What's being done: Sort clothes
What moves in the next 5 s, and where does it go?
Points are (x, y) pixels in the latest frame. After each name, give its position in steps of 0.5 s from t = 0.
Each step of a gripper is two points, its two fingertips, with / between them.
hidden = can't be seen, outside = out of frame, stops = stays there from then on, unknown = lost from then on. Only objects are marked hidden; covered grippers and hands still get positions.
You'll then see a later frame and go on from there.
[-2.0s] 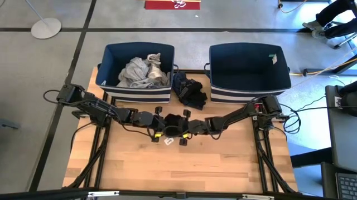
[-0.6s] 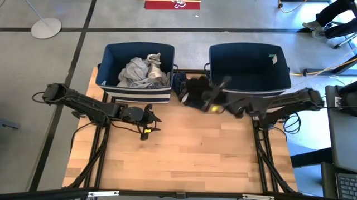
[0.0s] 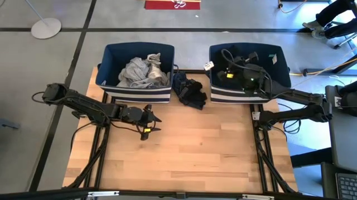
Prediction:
black garment with white tag: (225, 68) (226, 74) (226, 79) (227, 83) stops
navy blue garment: (186, 91) (186, 91) (186, 91) (186, 91) (186, 91) (186, 91) (186, 91) (186, 91) (185, 92) (182, 98) (180, 105)
robot's right gripper: (229, 54)/(230, 53) (231, 58)/(234, 57) (229, 60)/(238, 56) (233, 64)/(243, 60) (205, 83)/(210, 75) (186, 101)/(189, 91) (184, 100)/(186, 91) (184, 98)/(186, 90) (186, 98)/(186, 94) (183, 99)/(183, 98) (186, 99)/(187, 98)

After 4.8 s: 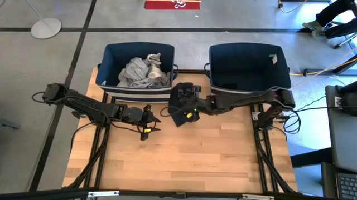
black underwear with lettered waistband: (186, 97) (194, 88) (211, 64) (225, 59) (228, 70) (227, 75) (227, 75) (226, 76) (225, 78) hidden hidden
robot's right gripper: (184, 100)/(185, 100) (193, 87)/(194, 86) (216, 58)/(216, 57) (230, 48)/(231, 48) (230, 60)/(231, 59) (229, 63)/(230, 63) (226, 66)/(233, 62) (224, 67)/(234, 61) (215, 63)/(224, 57) (199, 77)/(206, 68) (180, 103)/(183, 92)

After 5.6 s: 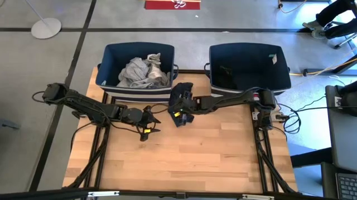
navy blue garment: (181, 104) (180, 104) (182, 104) (186, 104) (182, 102) (185, 93) (194, 73) (207, 57) (217, 64) (227, 72) (229, 74)
robot's right gripper: (175, 112)/(177, 102) (176, 111)/(181, 102) (178, 112)/(180, 109) (182, 112)/(183, 111) (182, 110)/(182, 108) (186, 98)/(187, 97) (191, 79)/(191, 77) (211, 52)/(212, 51) (228, 53)/(229, 52) (229, 64)/(230, 63) (227, 68)/(232, 64)

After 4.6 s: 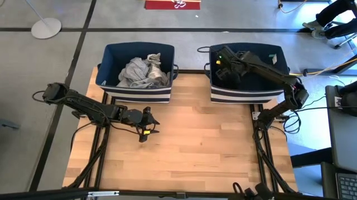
robot's left gripper: (160, 125)/(159, 132) (160, 125)/(159, 132) (160, 121)/(159, 128) (154, 117)/(153, 124) (148, 119)/(148, 122) (145, 119)/(145, 121) (145, 119)/(144, 121) (145, 119)/(144, 121) (145, 119)/(145, 121) (145, 119)/(144, 121) (142, 114)/(142, 116)
robot's right gripper: (229, 66)/(230, 65) (227, 68)/(233, 63) (214, 71)/(221, 63) (192, 116)/(192, 104) (196, 127)/(196, 120) (210, 124)/(210, 119) (214, 128)/(214, 128) (222, 126)/(222, 125) (229, 124)/(229, 123) stops

